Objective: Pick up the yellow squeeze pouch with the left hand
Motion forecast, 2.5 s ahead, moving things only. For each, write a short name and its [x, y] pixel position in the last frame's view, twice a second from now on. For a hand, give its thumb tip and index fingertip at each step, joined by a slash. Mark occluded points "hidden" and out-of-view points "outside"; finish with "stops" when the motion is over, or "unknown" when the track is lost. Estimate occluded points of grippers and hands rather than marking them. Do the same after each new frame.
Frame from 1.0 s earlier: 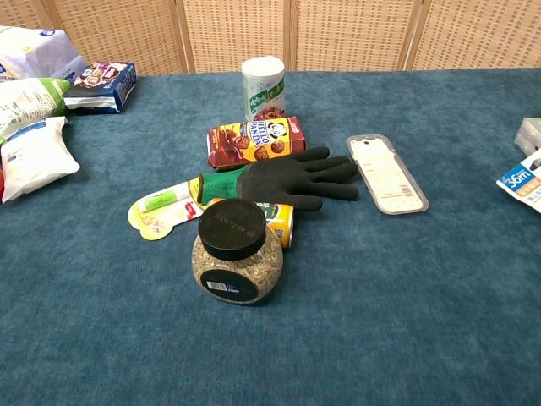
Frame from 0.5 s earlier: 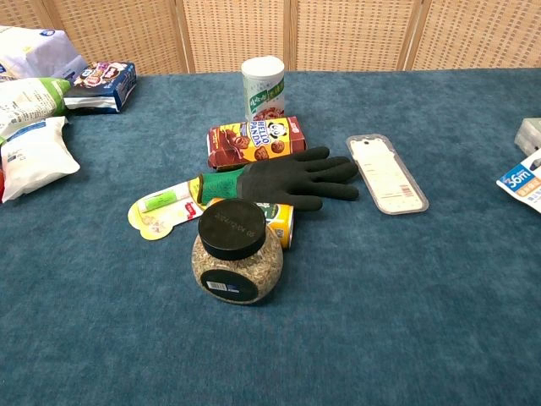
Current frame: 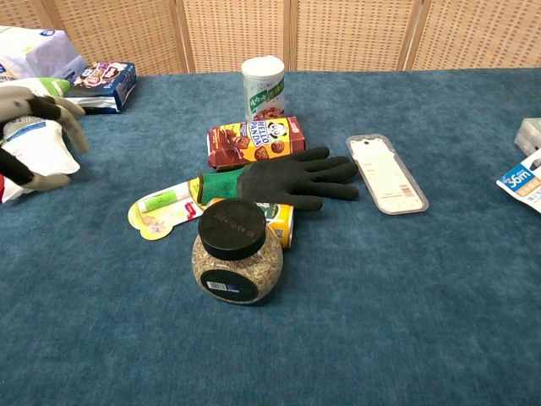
yellow pouch pack with green tube: [169, 208] [169, 208] [171, 211] [152, 168] [131, 114] hidden
left five-fingered robot hand: [68, 179]/[85, 150] [139, 209]/[151, 184] [161, 215]/[166, 195] [136, 165]/[141, 147] [112, 107]/[118, 86] outside

